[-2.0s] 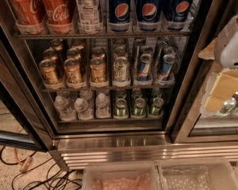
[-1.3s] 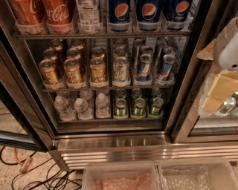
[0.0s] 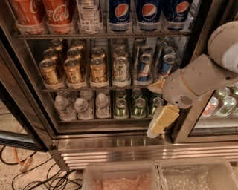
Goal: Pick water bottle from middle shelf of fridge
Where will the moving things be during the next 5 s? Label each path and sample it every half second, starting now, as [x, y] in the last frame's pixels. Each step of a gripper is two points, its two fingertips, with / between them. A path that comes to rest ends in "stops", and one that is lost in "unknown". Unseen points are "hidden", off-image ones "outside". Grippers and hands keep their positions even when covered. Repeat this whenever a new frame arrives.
robot gripper: [150, 137]/[148, 88] [146, 139]/[145, 90] [135, 149]/[134, 103] [125, 158]/[125, 115] [114, 163]/[118, 121] [103, 169]/[112, 127] [94, 165]/[110, 125] [93, 163]/[111, 124] [87, 161]/[106, 125] [81, 157]/[102, 127] [77, 153]/[101, 126]

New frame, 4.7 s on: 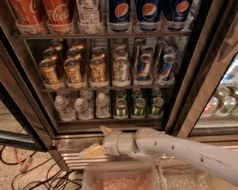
robot gripper: [79, 155]/[101, 127] [76, 152]/[101, 125] [73, 149]/[101, 123] [70, 146]/[100, 122] [69, 146]/[100, 123] [68, 142]/[100, 122] [65, 135]/[100, 115] [64, 133]/[99, 113] [68, 132]/[103, 114] [71, 130]/[107, 115] [72, 129]/[108, 114]

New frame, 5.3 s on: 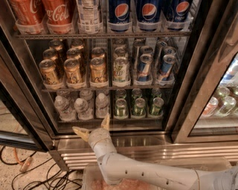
robot gripper: [73, 127]/[108, 113] [75, 125]/[110, 111] [77, 122]/[112, 110] [82, 119]/[110, 109] [85, 116]/[110, 108] [87, 114]/[110, 107] [89, 112]/[110, 106] [90, 110]/[111, 105] [92, 108]/[110, 104] [94, 106]/[108, 103] [94, 106]/[108, 103]

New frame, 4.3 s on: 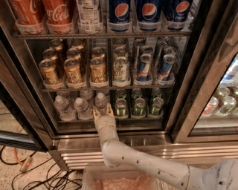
clear plastic water bottle: [102, 105] [101, 105] [101, 105] [100, 104] [98, 103] [97, 101] [97, 102] [97, 103] [97, 105] [99, 108] [101, 117]
robot gripper: [94, 106]/[109, 103] [94, 106]/[108, 103] [94, 106]/[107, 103] [94, 105]/[107, 102] [91, 103]/[105, 100] [89, 102]/[104, 98] [89, 102]/[104, 99] [89, 104]/[104, 100] [90, 106]/[105, 101] [92, 110]/[107, 105] [94, 119]/[110, 113]

